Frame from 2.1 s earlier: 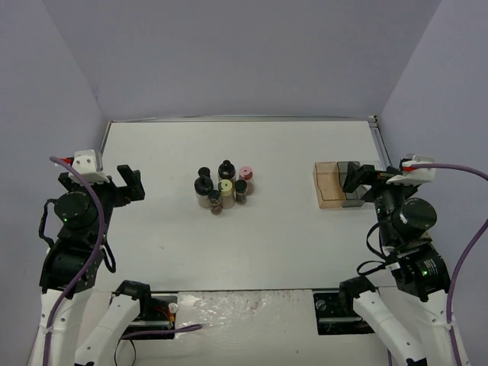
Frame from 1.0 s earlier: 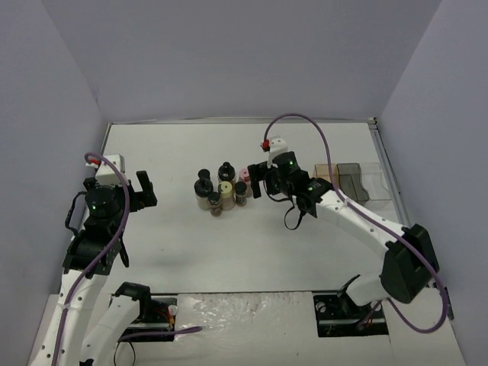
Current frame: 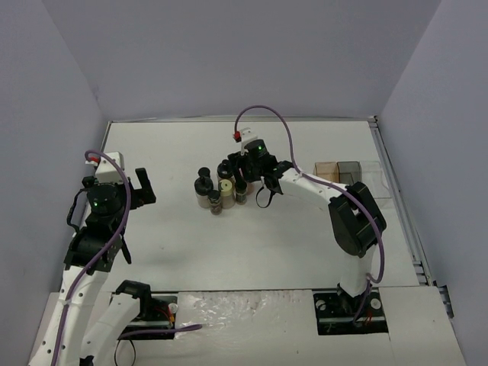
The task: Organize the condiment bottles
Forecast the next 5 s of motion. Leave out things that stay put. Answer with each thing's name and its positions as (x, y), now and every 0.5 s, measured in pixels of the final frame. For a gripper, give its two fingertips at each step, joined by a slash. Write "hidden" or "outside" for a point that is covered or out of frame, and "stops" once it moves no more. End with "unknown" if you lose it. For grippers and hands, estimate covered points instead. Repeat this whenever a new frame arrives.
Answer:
pink-capped bottle: (246, 181) (249, 179) (283, 167) (368, 150) (376, 164) (375, 168) (372, 173) hidden (372, 173) stops
right gripper: (240, 183)/(256, 169) (246, 180)/(258, 169) (278, 169)/(293, 161) (359, 147)/(380, 150) (370, 156)/(389, 161) (368, 159)/(386, 164) (361, 162)/(383, 167) (340, 158)/(382, 159) (273, 172)/(303, 151) (244, 194)/(255, 165) (233, 201)/(236, 173)

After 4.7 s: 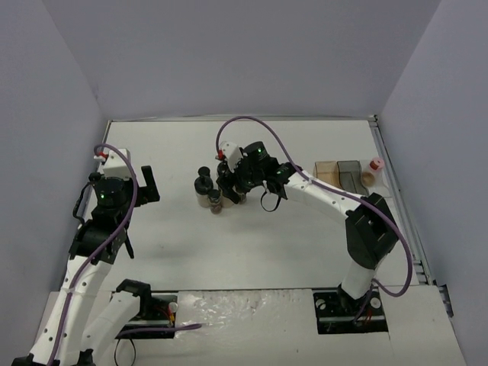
yellow-capped bottle: (226, 194) (226, 194) (226, 194) (226, 186) (230, 169) (310, 149) hidden hidden hidden hidden hidden
left gripper: (93, 175)/(146, 167) (93, 175)/(146, 168) (93, 175)/(146, 168) (93, 175)/(146, 168) (93, 175)/(146, 168) (94, 175)/(147, 168) (96, 174)/(149, 168) (97, 174)/(150, 169) (101, 173)/(153, 168) stops
right gripper: (236, 201)/(239, 171) (232, 201)/(233, 176) (230, 199)/(231, 180) (233, 192)/(232, 174) (239, 179)/(237, 159) (308, 162)/(327, 153) (346, 166)/(366, 168) (368, 170)/(387, 177) (367, 174)/(386, 182) (365, 178)/(389, 186) (344, 168)/(384, 174)

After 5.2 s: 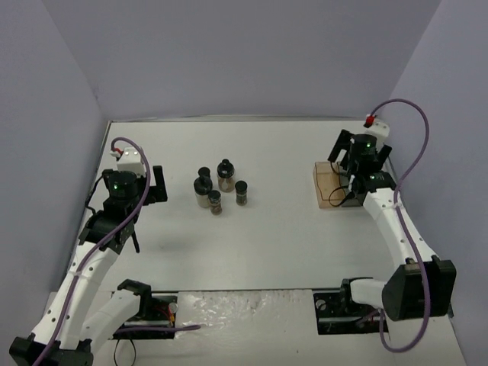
black-capped bottle with brown contents: (226, 176) (226, 176) (226, 176) (227, 176) (253, 170) (306, 150) (355, 154) (352, 167) (350, 170) stops
right gripper: (331, 161)/(379, 165) (253, 177)/(267, 151) (232, 184)/(230, 157) (230, 181)/(226, 163) (254, 174)/(254, 157) (302, 157)/(315, 146) (343, 156)/(364, 156) (341, 163)/(362, 165) (338, 163)/(363, 165) (332, 152)/(375, 155) (245, 175)/(270, 148)

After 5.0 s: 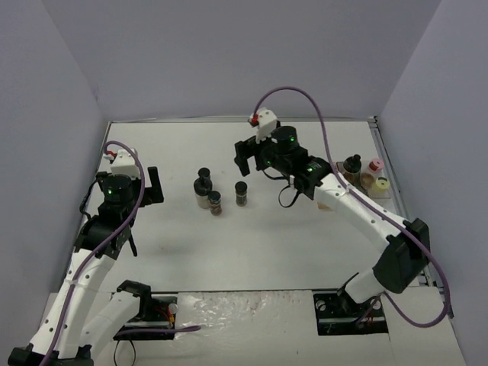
black-capped bottle with white contents: (204, 192) (204, 192) (204, 192) (204, 192) (219, 165) (317, 164) (357, 173) hidden hidden hidden (355, 188)
right gripper: (245, 175)/(270, 148) (203, 207)/(216, 179) (197, 204)/(213, 182) (200, 203)/(212, 185) (210, 177)/(227, 162) (300, 168)/(333, 165) (343, 171)/(381, 176) (342, 179)/(375, 184) (339, 181)/(378, 187) (317, 166)/(364, 166) (264, 181)/(294, 163)

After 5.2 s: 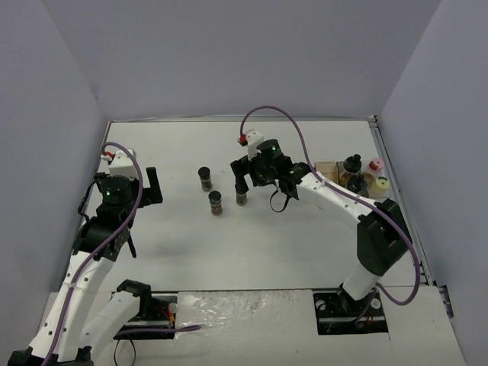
small black-lidded spice jar: (241, 193) (242, 192) (274, 182) (316, 168) (328, 171) stops
small black-lidded jar of reddish spice: (215, 203) (215, 203) (215, 203) (215, 203) (215, 203) (215, 203) (215, 203) (215, 203) (229, 200) hidden hidden
right gripper: (242, 191)/(264, 168) (239, 199)/(250, 184) (270, 187)/(280, 179) (310, 172)/(323, 169) (321, 172)/(335, 170) (316, 170)/(348, 168) (270, 180)/(299, 163) (225, 202)/(239, 180) (227, 209)/(235, 194) (286, 188)/(299, 182) (319, 178)/(335, 177)

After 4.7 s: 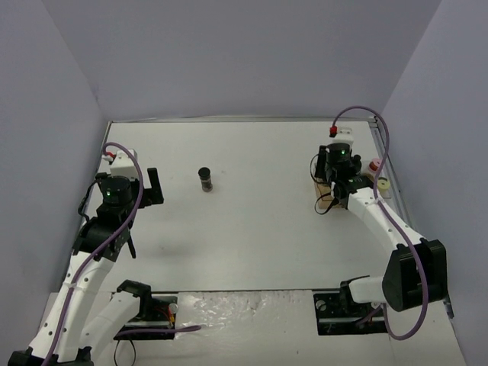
left gripper: (100, 174)/(152, 169) (100, 174)/(152, 168) (100, 174)/(152, 168) (100, 174)/(152, 169) (100, 173)/(152, 168) (101, 174)/(153, 169) (99, 162)/(152, 157) (97, 150)/(151, 147) stops
right gripper: (318, 177)/(334, 175) (320, 179)/(336, 178) (318, 180)/(344, 179) (298, 168)/(338, 162) (235, 186)/(243, 163) (208, 195)/(206, 172) (214, 196)/(215, 180) (273, 187)/(284, 179) (316, 188)/(331, 186) (324, 194)/(339, 193) (321, 198)/(337, 196)

